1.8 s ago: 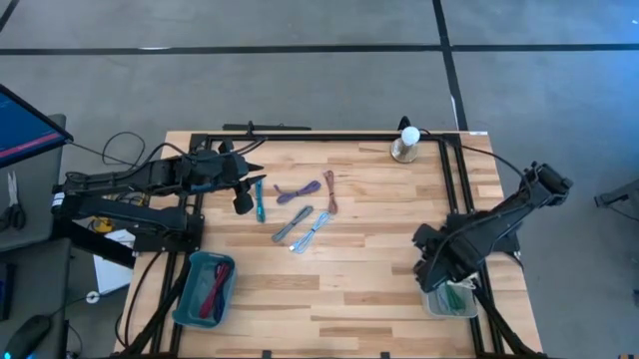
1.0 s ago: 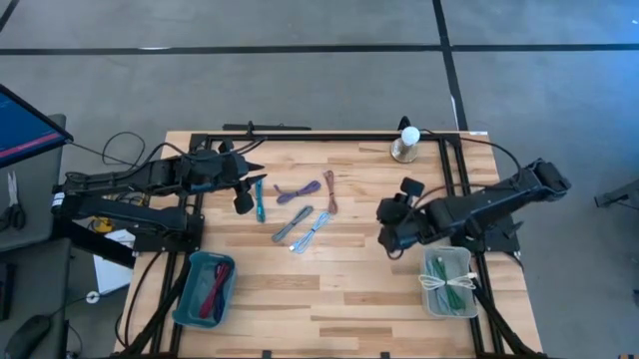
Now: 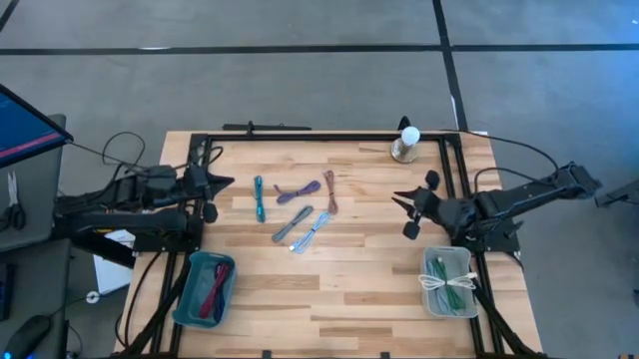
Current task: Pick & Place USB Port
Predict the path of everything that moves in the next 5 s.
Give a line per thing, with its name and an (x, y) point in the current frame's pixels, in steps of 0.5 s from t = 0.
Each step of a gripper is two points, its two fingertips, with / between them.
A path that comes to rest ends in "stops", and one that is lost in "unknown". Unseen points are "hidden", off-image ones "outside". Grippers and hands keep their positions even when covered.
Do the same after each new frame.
teal USB cable: (260, 199) (260, 199) (260, 199) (260, 199) (260, 199) (260, 199) (260, 199) (260, 199) (260, 199) (259, 192) (257, 187)
robot's left gripper: (234, 179)/(235, 180) (232, 179)/(232, 179) (242, 179)/(243, 179) (241, 157)/(243, 159) (240, 170)/(248, 174) (247, 184)/(254, 187) (249, 194)/(256, 197) (255, 196)/(262, 198) (256, 198)/(261, 200) (262, 192)/(263, 193) (256, 183)/(257, 184)

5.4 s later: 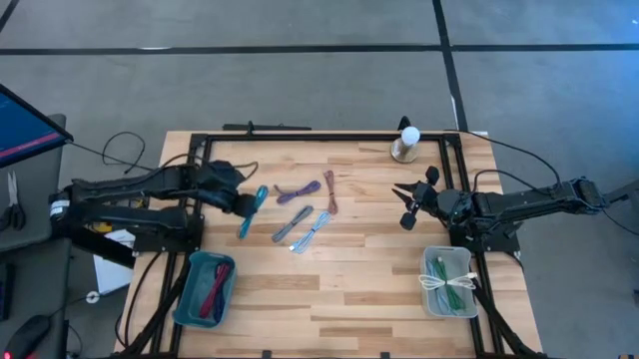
teal USB cable: (253, 211) (233, 242) (212, 290) (202, 301) (210, 300) stops
robot's left gripper: (254, 211)/(255, 211) (235, 239)/(236, 239) (219, 282)/(220, 283) (210, 290)/(211, 291) (210, 289)/(213, 290) (214, 284)/(218, 288) (233, 257)/(236, 259) (246, 208)/(248, 212) (246, 194)/(249, 198) (230, 177)/(230, 178) (231, 181)/(231, 181)
robot's right gripper: (392, 189)/(394, 185) (392, 189)/(394, 185) (392, 189)/(394, 185) (392, 189)/(394, 185) (392, 189)/(394, 185) (392, 189)/(394, 185) (392, 189)/(394, 185) (392, 188)/(394, 184) (391, 187)/(394, 184) (382, 187)/(384, 184) (376, 189)/(377, 185)

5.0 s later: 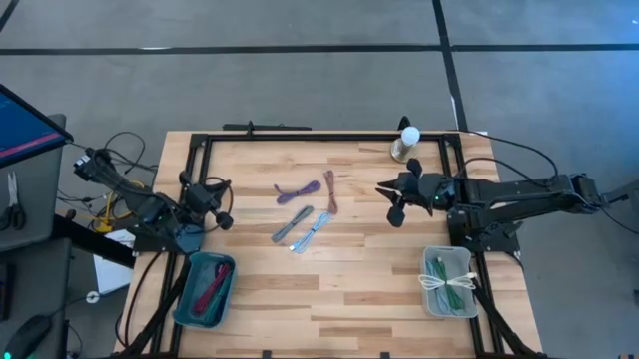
robot's left gripper: (231, 181)/(231, 181) (251, 227)/(251, 227) (256, 235)/(256, 235) (252, 211)/(252, 211) (253, 195)/(253, 195) (252, 190)/(252, 190) stops
robot's right gripper: (376, 189)/(377, 185) (376, 188)/(377, 184) (376, 188)/(377, 184) (376, 189)/(377, 185) (376, 190)/(377, 186) (354, 194)/(356, 191) (338, 197)/(342, 193) (329, 205)/(337, 196) (328, 206)/(335, 198) (329, 204)/(331, 201) (346, 197)/(346, 197)

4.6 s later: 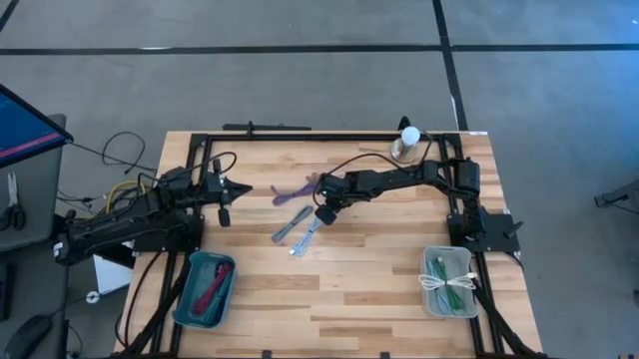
pink USB cable: (323, 192) (337, 183) (381, 203) (423, 228) (458, 274) (450, 278) (442, 283) hidden hidden (439, 286) (439, 286)
robot's right gripper: (329, 203)/(331, 202) (348, 193)/(348, 193) (383, 201)/(383, 201) (433, 244)/(433, 244) (467, 283)/(467, 283) (468, 296)/(468, 296) (452, 295)/(452, 295) (444, 297)/(445, 296) (443, 309)/(453, 299) (439, 292)/(448, 283) (384, 262)/(387, 254)

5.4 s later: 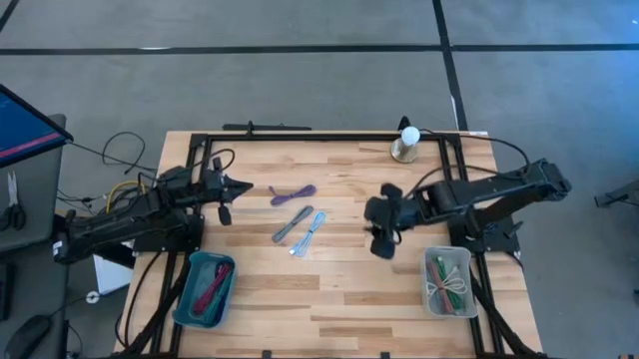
gray USB cable: (293, 223) (293, 223) (293, 223) (293, 223) (293, 223) (293, 223) (297, 224) (296, 223) (296, 217) (286, 209) (273, 220)
robot's left gripper: (253, 186)/(253, 186) (265, 197)/(265, 202) (275, 209)/(275, 218) (281, 211)/(281, 220) (281, 218)/(283, 226) (285, 220)/(287, 228) (292, 223)/(294, 231) (292, 225)/(292, 227) (295, 222)/(295, 223) (286, 208)/(286, 208) (270, 207)/(270, 207)
robot's right gripper: (364, 232)/(365, 223) (356, 206)/(358, 197) (362, 185)/(365, 177) (387, 187)/(390, 183) (402, 182)/(405, 178) stops

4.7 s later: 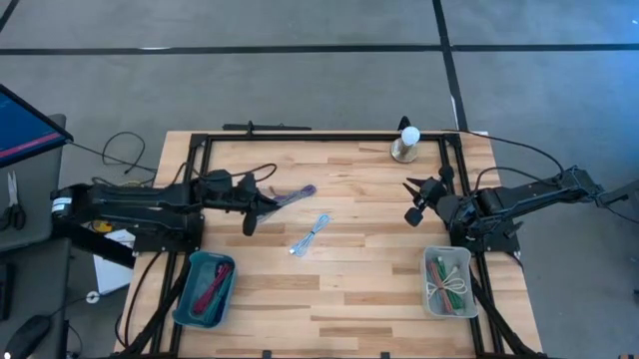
gray USB cable: (280, 205) (268, 230) (257, 255) (243, 271) (228, 285) (214, 280) (209, 280) (211, 289) stops
robot's left gripper: (280, 206)/(280, 207) (268, 217)/(268, 218) (257, 255)/(257, 256) (240, 273)/(240, 274) (227, 286)/(227, 287) (210, 279)/(211, 280) (206, 276)/(207, 277) (210, 272)/(213, 276) (214, 266)/(218, 273) (228, 254)/(229, 261) (246, 228)/(247, 239)

